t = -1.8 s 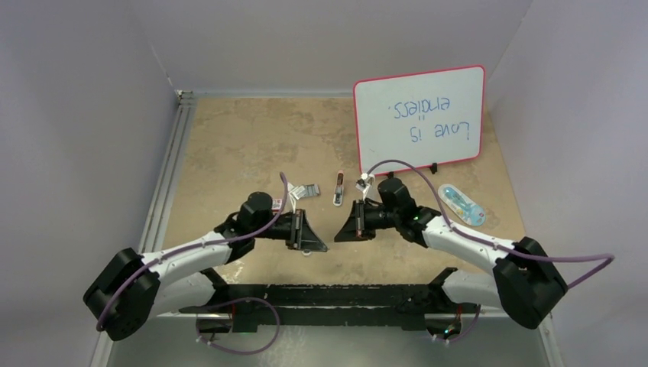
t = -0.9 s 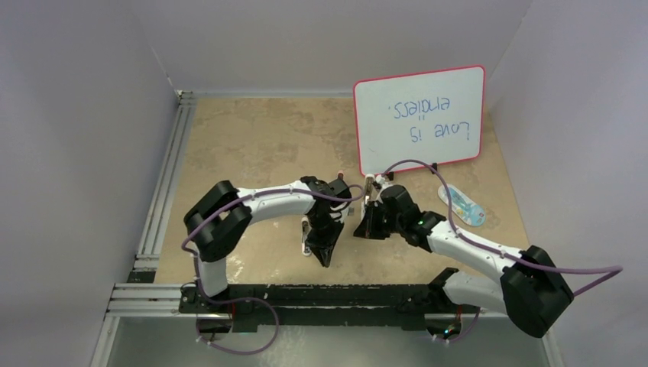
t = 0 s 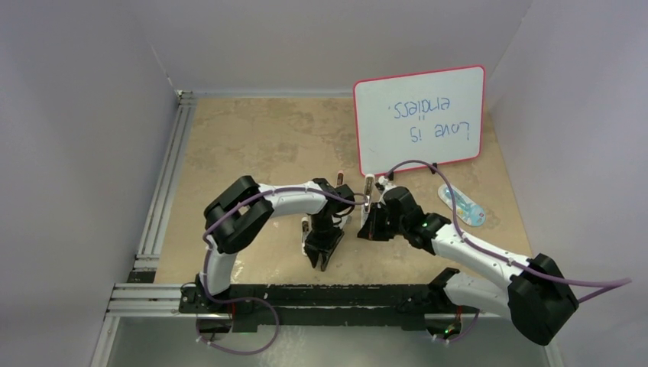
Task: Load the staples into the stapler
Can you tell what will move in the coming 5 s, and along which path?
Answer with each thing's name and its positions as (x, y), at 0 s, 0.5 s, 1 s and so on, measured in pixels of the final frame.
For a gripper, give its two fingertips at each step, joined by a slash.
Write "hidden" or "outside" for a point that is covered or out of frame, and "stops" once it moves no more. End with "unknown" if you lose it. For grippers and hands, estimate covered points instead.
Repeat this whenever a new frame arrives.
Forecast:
robot's left gripper: (317, 268)/(324, 270) (316, 235)/(325, 237) (308, 229)/(318, 229) (306, 226)/(317, 226) (305, 227)/(315, 227) (304, 229)/(315, 229) (303, 229)/(315, 229) (306, 230)/(321, 231) (319, 224)/(331, 227) (331, 213)/(338, 217) (337, 213)/(339, 215)
robot's right gripper: (358, 234)/(358, 234) (349, 242)/(353, 242) (334, 268)/(344, 266) (335, 262)/(341, 261) (336, 263)/(342, 261) (338, 264)/(341, 262) (336, 264)/(339, 263) (337, 232)/(339, 232) (334, 225)/(334, 227) (337, 217)/(337, 219) (337, 215)/(337, 217)

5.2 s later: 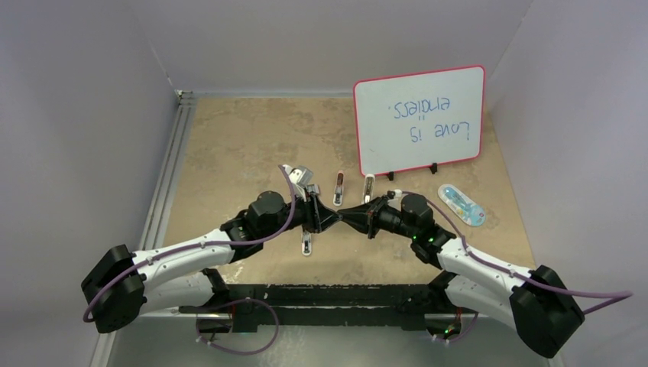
robot's left gripper: (336, 212)/(342, 215) (339, 213)/(341, 214) (333, 219)/(334, 219) (325, 256)/(327, 256) (330, 262)/(332, 263) (331, 261)/(337, 263) (332, 252)/(340, 254) (333, 258)/(336, 259) (333, 260)/(337, 261) stops
robot's right gripper: (337, 214)/(337, 216) (338, 214)/(338, 216) (343, 215)/(343, 230) (362, 216)/(364, 229) (380, 200)/(384, 212) (381, 202)/(385, 214) (375, 208)/(385, 216) stops

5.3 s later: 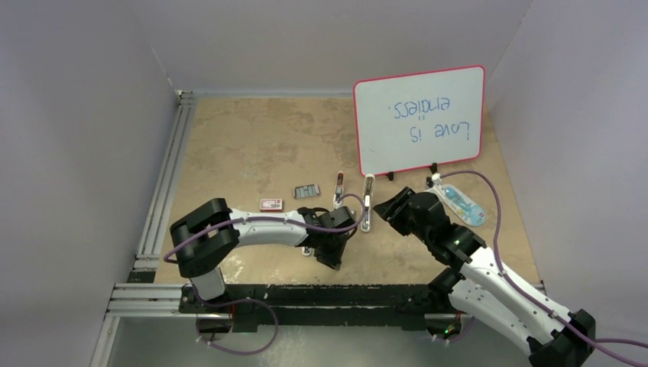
robot's left gripper: (335, 266)/(339, 267) (336, 266)/(338, 267) (329, 248)/(330, 248) (324, 232)/(326, 232) (278, 206)/(289, 203) (271, 211)/(283, 207) (270, 214)/(283, 210) (270, 215)/(283, 211) (280, 215)/(296, 213) (305, 211)/(314, 216) (329, 220)/(332, 234)
robot's right gripper: (375, 207)/(384, 215) (375, 208)/(384, 215) (364, 208)/(371, 210) (353, 210)/(360, 207) (326, 250)/(341, 244) (320, 269)/(329, 262) (323, 267)/(329, 263) (324, 268)/(326, 266) (330, 240)/(332, 240) (327, 223)/(328, 224) (333, 221)/(333, 223)

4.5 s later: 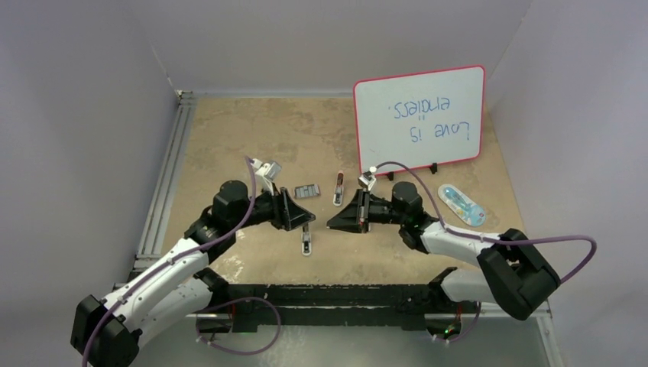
robot's left gripper: (306, 211)/(314, 216) (331, 222)/(334, 236) (334, 212)/(337, 227) (336, 218)/(337, 226) (335, 219)/(336, 222) (337, 218)/(338, 221) (338, 218)/(339, 220) (336, 217)/(336, 218) (324, 225)/(325, 226) (329, 248)/(330, 248) (327, 255)/(328, 256)
robot's right gripper: (327, 223)/(328, 224) (333, 221)/(333, 222) (334, 220)/(333, 222) (334, 220)/(333, 222) (334, 219)/(333, 221) (335, 218)/(334, 220) (335, 217)/(335, 219) (336, 214)/(333, 227) (345, 211)/(349, 222) (375, 195)/(386, 204) (391, 185)/(402, 195)

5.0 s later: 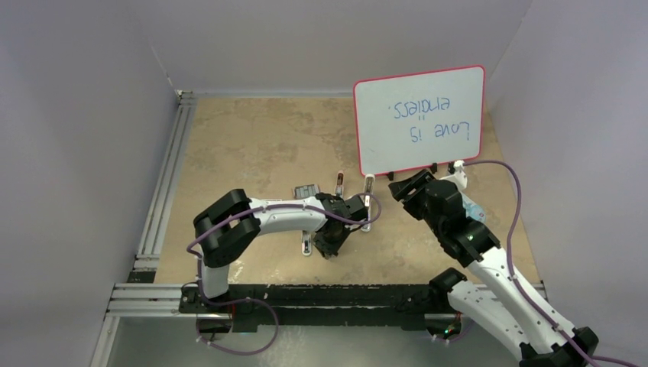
robot's left gripper: (327, 255)/(328, 256) (326, 255)/(329, 257) (326, 254)/(330, 256) (327, 231)/(331, 233) (291, 192)/(310, 194) (267, 186)/(284, 183) (269, 189)/(286, 186) stops
robot's right gripper: (391, 185)/(403, 195) (392, 186)/(403, 196) (391, 186)/(403, 196) (386, 185)/(398, 192) (337, 176)/(350, 176) (304, 180)/(305, 180) (305, 186)/(309, 186) (310, 187)/(311, 187) stops

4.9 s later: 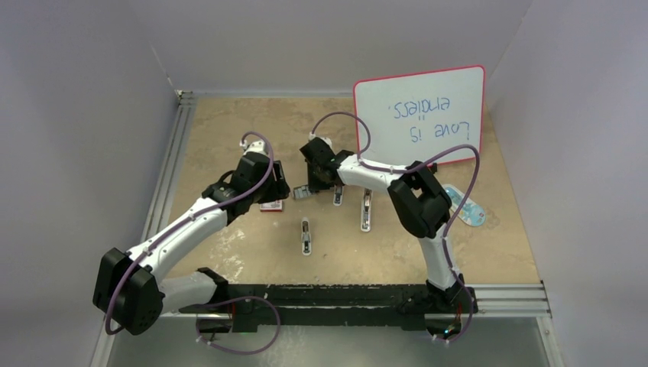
small grey staple tray: (306, 191) (308, 191) (311, 191) (312, 192) (313, 193) (314, 206) (315, 218) stops
robot's right gripper: (311, 189)/(315, 189) (315, 187)/(318, 187) (320, 187)/(323, 186) (320, 188)/(326, 187) (323, 189)/(324, 189) (317, 183)/(318, 183) (317, 206)/(319, 206) (323, 219)/(325, 218) (322, 213)/(327, 213) stops

